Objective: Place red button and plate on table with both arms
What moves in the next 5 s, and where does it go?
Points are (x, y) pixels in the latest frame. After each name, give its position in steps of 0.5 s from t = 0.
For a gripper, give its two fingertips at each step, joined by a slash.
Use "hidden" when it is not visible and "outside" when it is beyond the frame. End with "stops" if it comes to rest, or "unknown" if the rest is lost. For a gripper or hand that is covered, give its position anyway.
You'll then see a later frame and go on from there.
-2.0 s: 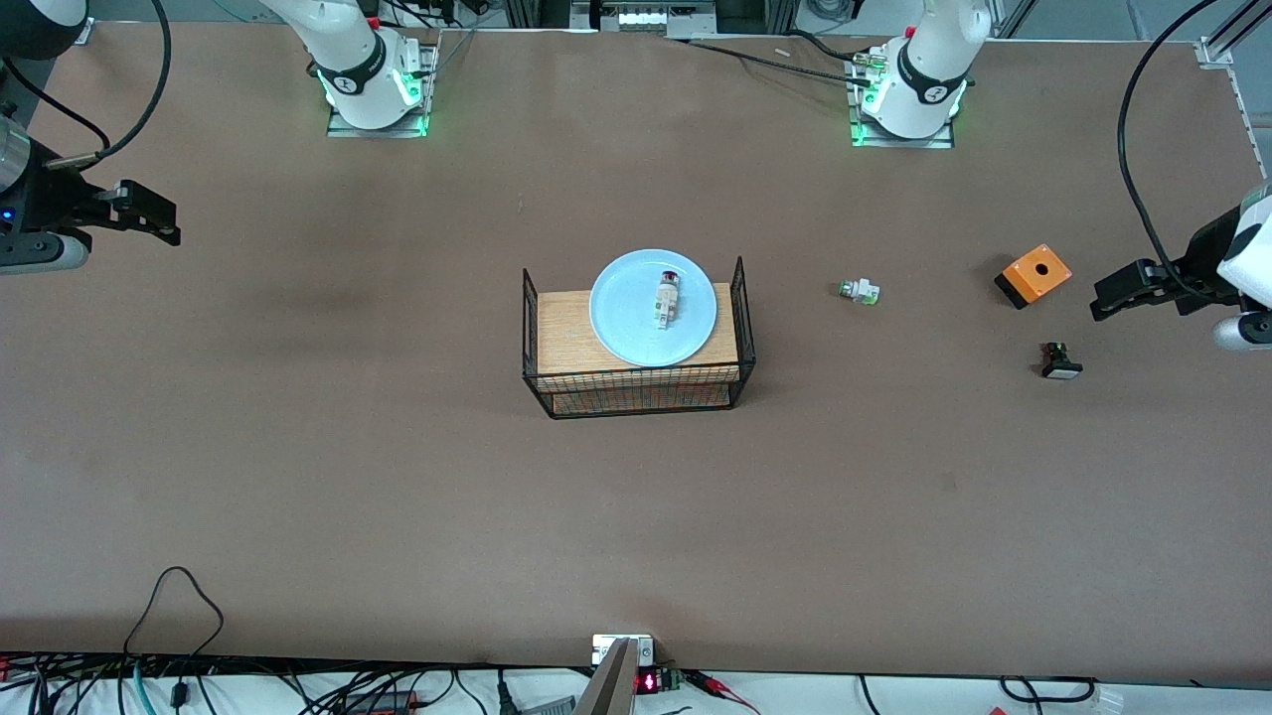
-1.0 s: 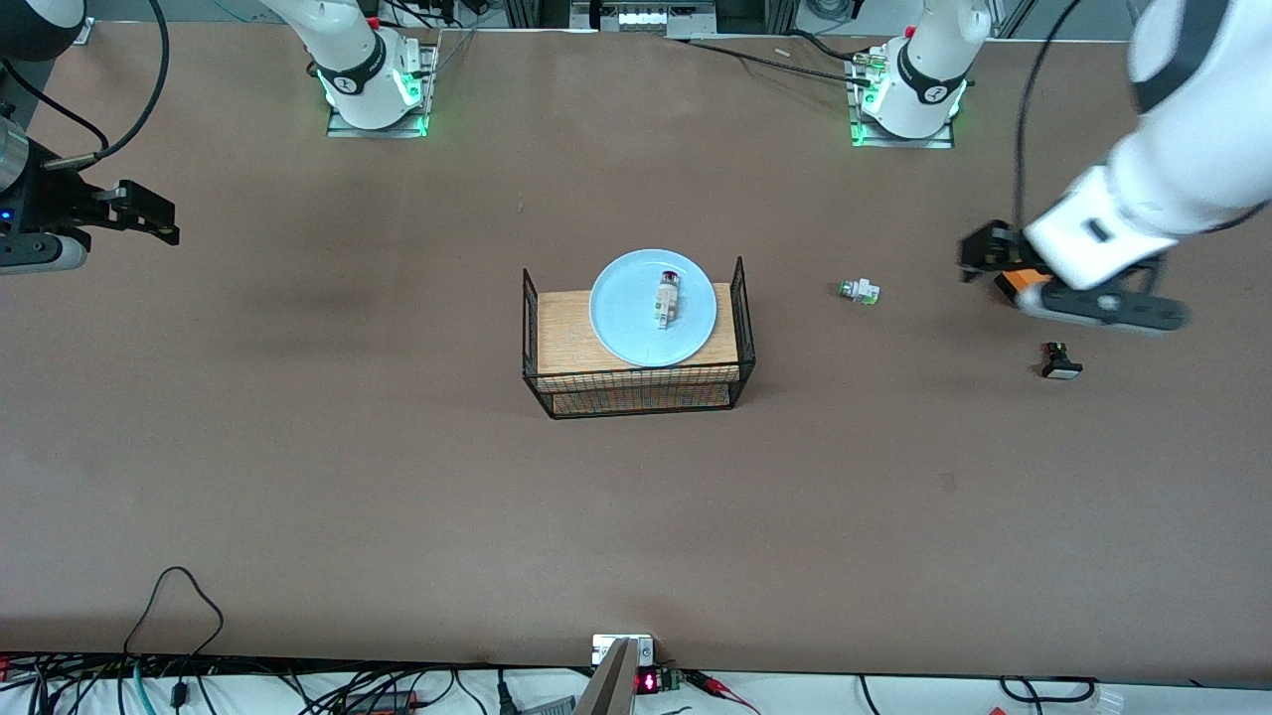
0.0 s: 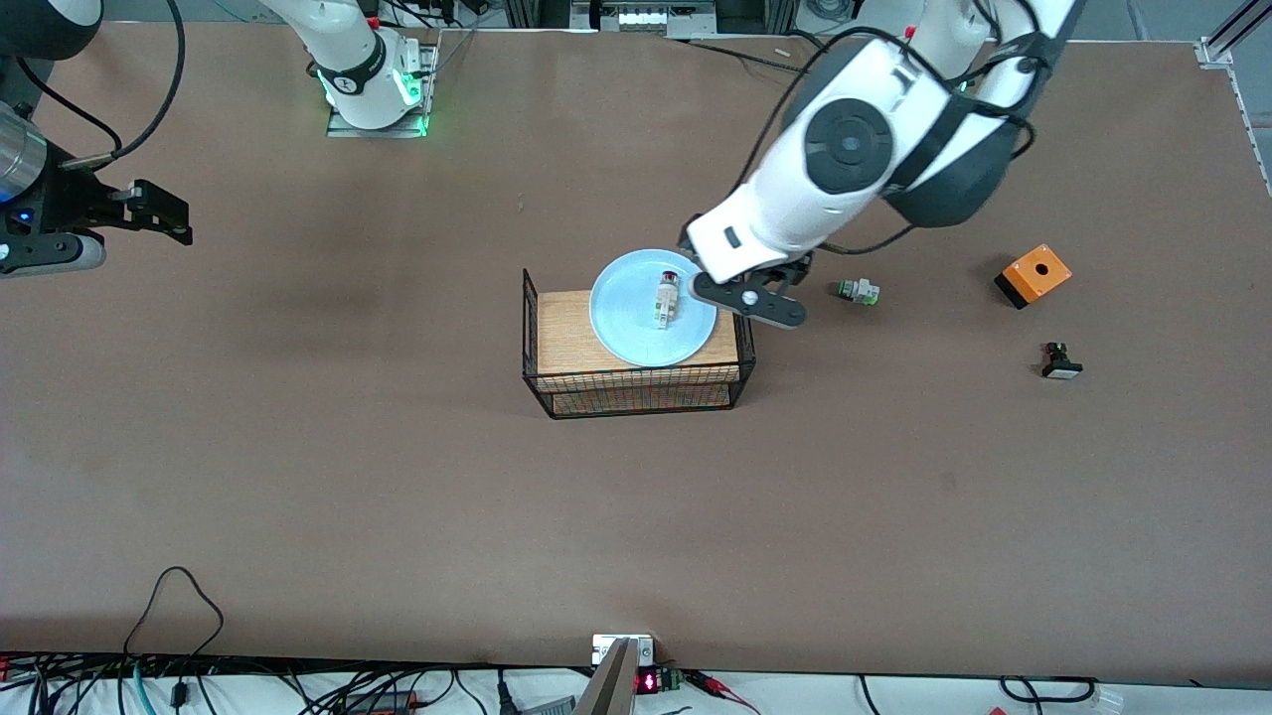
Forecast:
red button with white and green body: (666, 298) hidden hidden hidden hidden hidden hidden hidden (956, 324) (1039, 333) (1059, 340)
robot's left gripper: (697, 257)/(761, 278) (666, 291)/(730, 300) (644, 306)/(704, 316) (631, 297)/(688, 310) (640, 300)/(681, 309) (652, 303)/(672, 307) (665, 285)/(688, 289) (792, 295)/(819, 295) (951, 335)/(977, 331) (1020, 342)/(1047, 341) (1060, 337)/(1085, 337)
robot's right gripper: (104, 246)/(185, 238) (107, 247)/(188, 238) (130, 250)/(206, 240) (136, 251)/(211, 240) (147, 251)/(222, 239) (183, 246)/(253, 241) (229, 235)/(297, 241) (292, 235)/(359, 252) (335, 229)/(399, 255) (409, 233)/(469, 265) (469, 250)/(530, 278)

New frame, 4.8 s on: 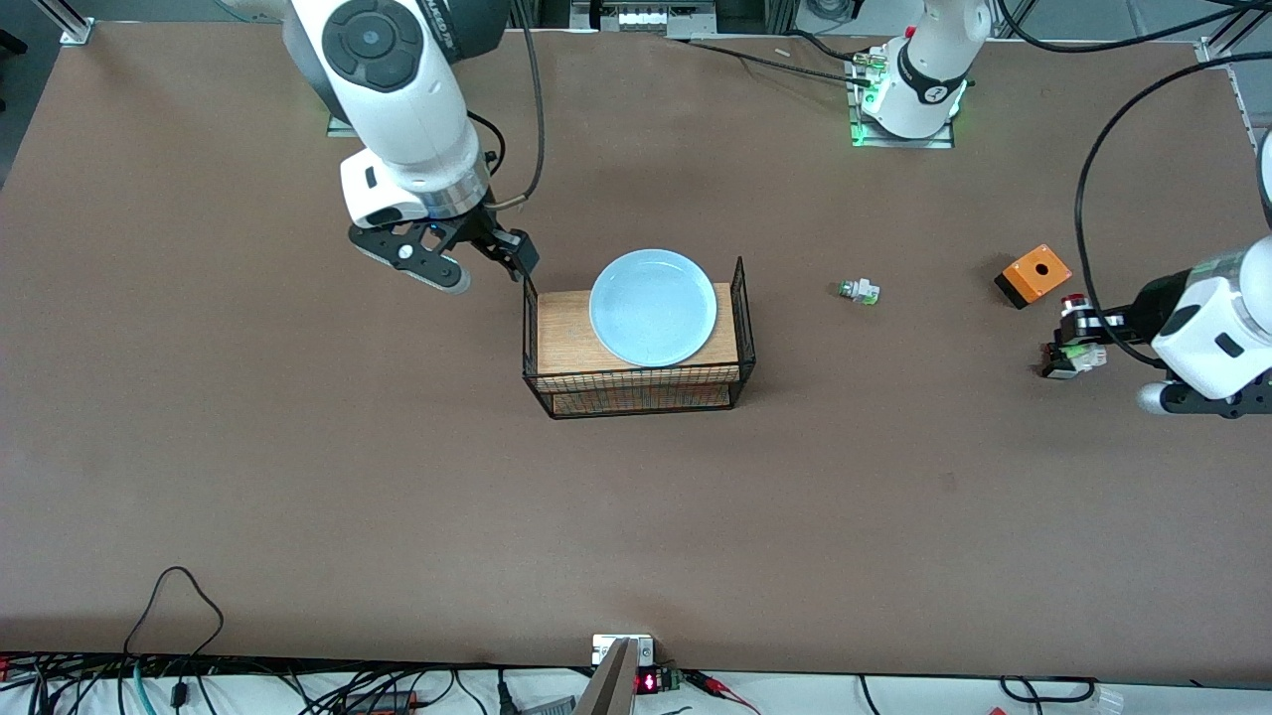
red button with white and green body: (1079, 334) (1037, 345) (1005, 334) (969, 340) (955, 336) stops
robot's left gripper: (1057, 339)/(1083, 339) (1019, 346)/(1042, 347) (992, 335)/(1012, 335) (956, 343)/(974, 344) (944, 340)/(962, 342) (934, 337)/(967, 339) (972, 332)/(1028, 337) (1015, 311)/(1088, 315) (1023, 309)/(1099, 309) (1050, 322)/(1127, 318) (1067, 324)/(1146, 319)
robot's right gripper: (453, 246)/(514, 274) (477, 257)/(537, 284) (509, 270)/(569, 293) (537, 256)/(594, 284) (547, 265)/(601, 293) (552, 271)/(605, 300) (559, 272)/(610, 299) (582, 282)/(603, 294) (598, 282)/(602, 284) (582, 275)/(613, 294) (592, 275)/(617, 289)

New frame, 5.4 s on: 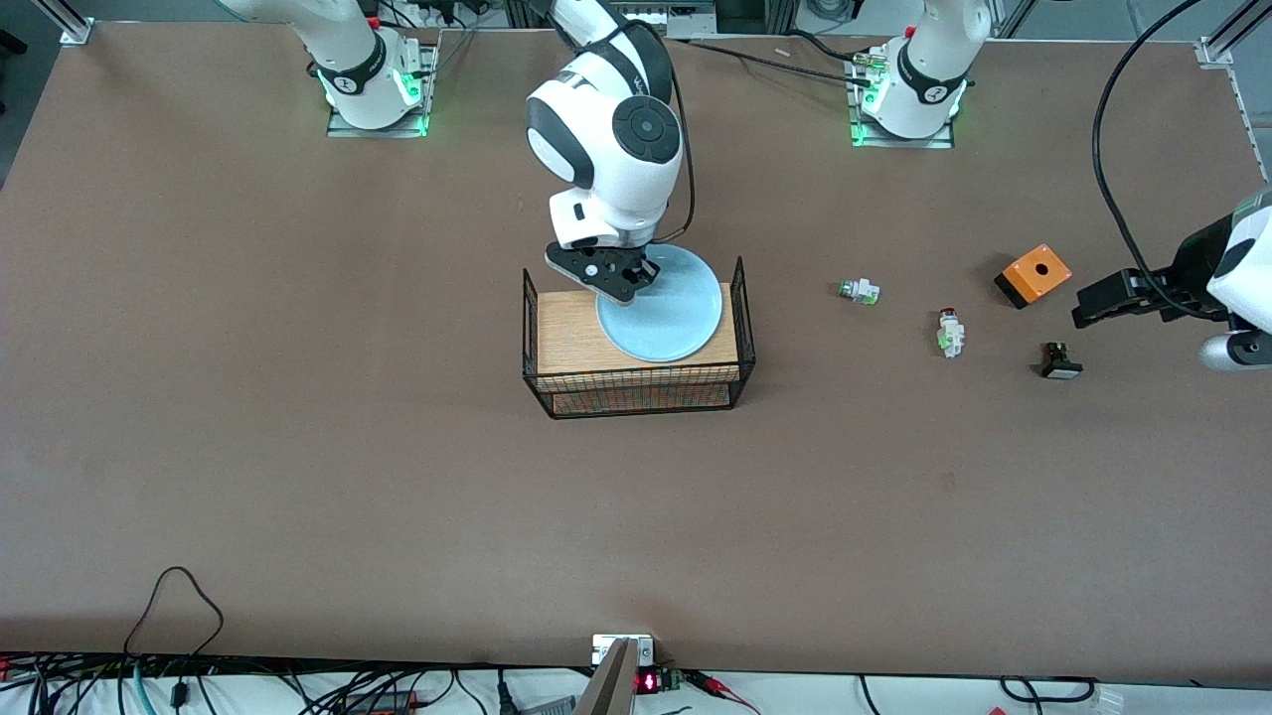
light blue plate: (660, 304) (629, 276) (598, 248) (564, 221) (424, 234) (284, 246) (290, 307) (296, 368) (306, 400) (320, 414) (326, 415)
robot's left gripper: (1078, 320)/(1158, 314) (1090, 312)/(1175, 312) (1088, 303)/(1171, 303) stops
robot's right gripper: (605, 278)/(611, 282) (583, 255)/(587, 258) (550, 220)/(554, 224) (513, 174)/(517, 177) (359, 174)/(364, 177) (208, 234)/(214, 235) (205, 316)/(210, 316) (234, 371)/(239, 371) (252, 407)/(256, 407) (267, 420)/(271, 420) (255, 425)/(282, 419)

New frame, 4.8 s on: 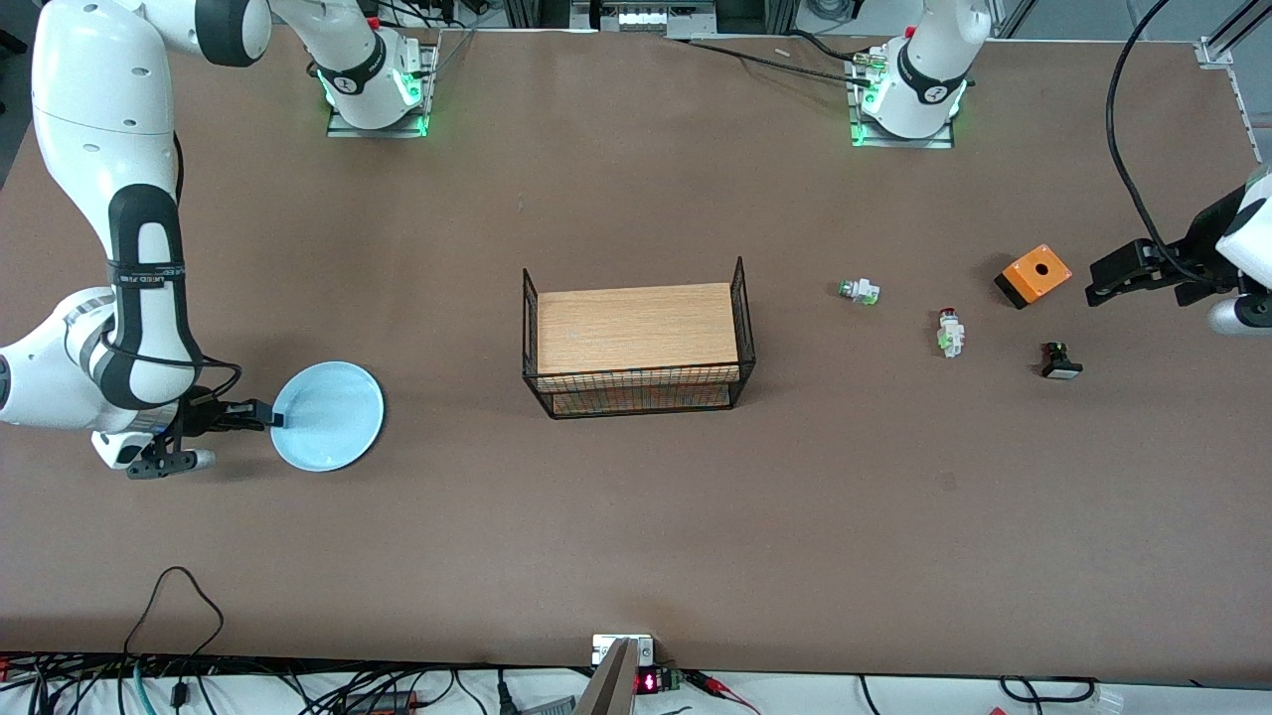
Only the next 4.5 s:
robot's right gripper: (262, 424)/(278, 420) (239, 434)/(281, 421) (204, 432)/(249, 411) (139, 399)/(188, 374) (81, 351)/(144, 328) (73, 306)/(151, 285) (99, 271)/(172, 247) (74, 251)/(155, 230) (60, 227)/(141, 210) (46, 246)/(129, 229)

